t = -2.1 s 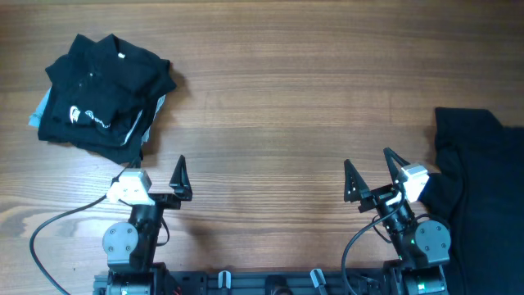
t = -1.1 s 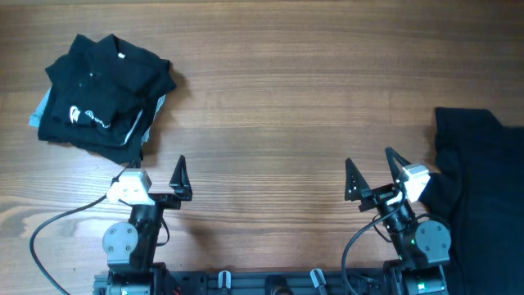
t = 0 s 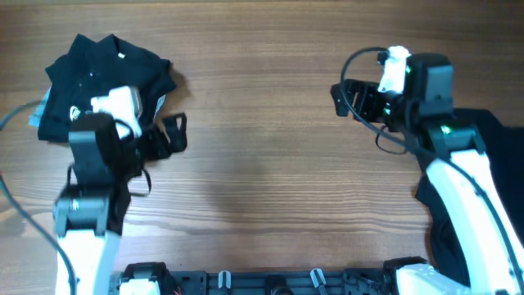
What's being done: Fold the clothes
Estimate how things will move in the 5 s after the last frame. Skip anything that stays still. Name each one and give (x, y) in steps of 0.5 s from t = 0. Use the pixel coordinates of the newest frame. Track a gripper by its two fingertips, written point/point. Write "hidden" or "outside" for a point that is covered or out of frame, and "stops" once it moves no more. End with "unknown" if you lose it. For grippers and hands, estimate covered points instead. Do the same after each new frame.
black t-shirt: (501, 209) (501, 209) (499, 206) (447, 173) (395, 139) (385, 133) (377, 136) (344, 148) (342, 148) (318, 151) (339, 148)
robot's left gripper: (143, 122)/(184, 116) (166, 119)/(202, 114) (168, 123)/(203, 118) (167, 119)/(202, 114) (192, 103)/(225, 102) (281, 141)/(301, 144) (290, 153)/(290, 153) (216, 155)/(231, 150) (229, 143)/(229, 143) (202, 152)/(202, 152) (217, 126)/(232, 122)
robot's right gripper: (332, 90)/(369, 94) (434, 99)/(455, 124) (440, 118)/(441, 120) (316, 59)/(319, 60) (332, 62)/(357, 70) (371, 76)/(395, 89) (371, 77)/(395, 91) (374, 95)/(399, 110) (399, 120)/(420, 140) (429, 159)/(434, 170) (489, 117)/(493, 126)

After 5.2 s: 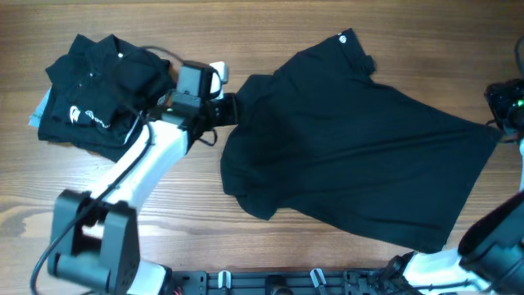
black t-shirt: (347, 147) (341, 145) (309, 139) (337, 143) (337, 143) (321, 143) (323, 140) (339, 138) (340, 136) (314, 128) (304, 125)
robot's left gripper: (235, 107)/(244, 106) (216, 113)/(216, 113) (176, 109)/(182, 106) (215, 99)/(230, 98) (229, 90)/(245, 91) (204, 101)/(206, 101) (181, 91)/(194, 86) (211, 103)/(224, 101) (255, 96)/(259, 97) (210, 87)/(219, 86) (185, 152)/(204, 147)
robot's right gripper: (488, 84)/(495, 99) (412, 99)/(424, 113) (420, 162)/(424, 169) (458, 139)/(464, 153) (414, 106)/(424, 118) (403, 115)/(419, 128) (430, 150)/(431, 151) (451, 115)/(458, 126) (413, 97)/(422, 108) (407, 119)/(420, 131) (415, 142)/(430, 156)

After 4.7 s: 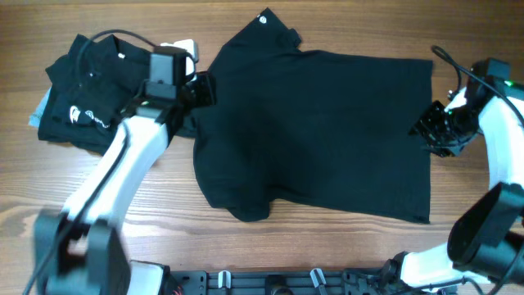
black t-shirt: (304, 125) (304, 125) (304, 125) (304, 125) (304, 125) (303, 123) (300, 111) (303, 104) stops
robot's left gripper: (200, 83)/(216, 81) (190, 189)/(207, 181) (208, 203)/(220, 195) (217, 201)/(217, 201) (217, 201)/(218, 201) (217, 198)/(217, 198) (208, 164)/(208, 164) (206, 140)/(206, 140) (208, 122)/(208, 122) (204, 126)/(217, 120) (213, 150)/(227, 147)
robot's right gripper: (409, 133)/(422, 145) (409, 151)/(425, 167) (415, 180)/(429, 200) (411, 195)/(424, 216) (420, 212)/(428, 229) (428, 199)/(428, 200) (430, 160)/(430, 161) (430, 153)/(431, 154) (435, 149)/(435, 150) (433, 140)/(439, 156) (418, 144)/(426, 160)

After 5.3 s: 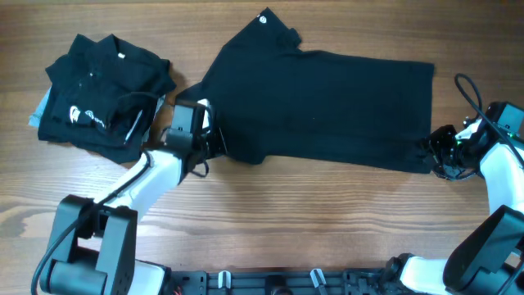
robot's left gripper: (224, 141)/(224, 141) (224, 110)/(237, 107) (250, 145)/(250, 145) (257, 92)/(257, 92) (242, 137)/(242, 137) (265, 91)/(266, 91) (252, 123)/(252, 123) (250, 106)/(250, 106) (271, 101)/(271, 101) (239, 99)/(240, 99) (228, 123)/(229, 122)

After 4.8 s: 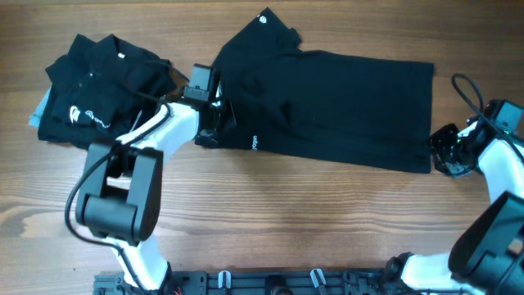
robot's left gripper: (229, 123)/(230, 123) (228, 123)/(229, 123) (228, 123)/(229, 123) (228, 123)/(229, 122) (228, 123)/(229, 122) (228, 123)/(230, 122) (227, 122)/(233, 121) (270, 120)/(271, 120) (232, 98)/(236, 98) (209, 127)/(222, 125) (185, 147)/(206, 140)
robot's right gripper: (422, 144)/(432, 159) (412, 151)/(420, 166) (414, 150)/(423, 166) (414, 158)/(419, 169) (423, 141)/(423, 141) (427, 124)/(427, 124) (417, 124)/(423, 140) (410, 145)/(418, 161) (414, 155)/(428, 176) (417, 164)/(417, 165) (417, 164)/(417, 165)

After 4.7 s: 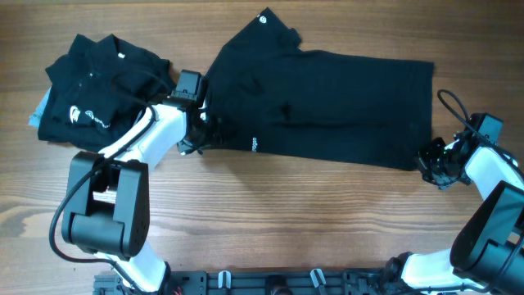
black t-shirt: (305, 101) (303, 102) (291, 139) (291, 139) (291, 139) (291, 139) (291, 139) (291, 140) (291, 141) (290, 144) (290, 154)
robot's left gripper: (200, 145)/(223, 139) (198, 143)/(198, 142) (179, 187)/(182, 186) (161, 140)/(179, 131) (227, 43)/(250, 44) (237, 53)/(257, 55) (255, 58)/(255, 58) (242, 53)/(242, 53) (241, 51)/(241, 51) (231, 52)/(231, 52) (221, 100)/(221, 100)
robot's right gripper: (417, 164)/(417, 165) (414, 168)/(415, 169) (423, 190)/(433, 203) (441, 122)/(457, 143) (435, 110)/(449, 129) (431, 116)/(445, 135) (434, 109)/(449, 126) (411, 99)/(426, 112) (406, 96)/(410, 98) (414, 101)/(415, 101) (411, 144)/(412, 145)

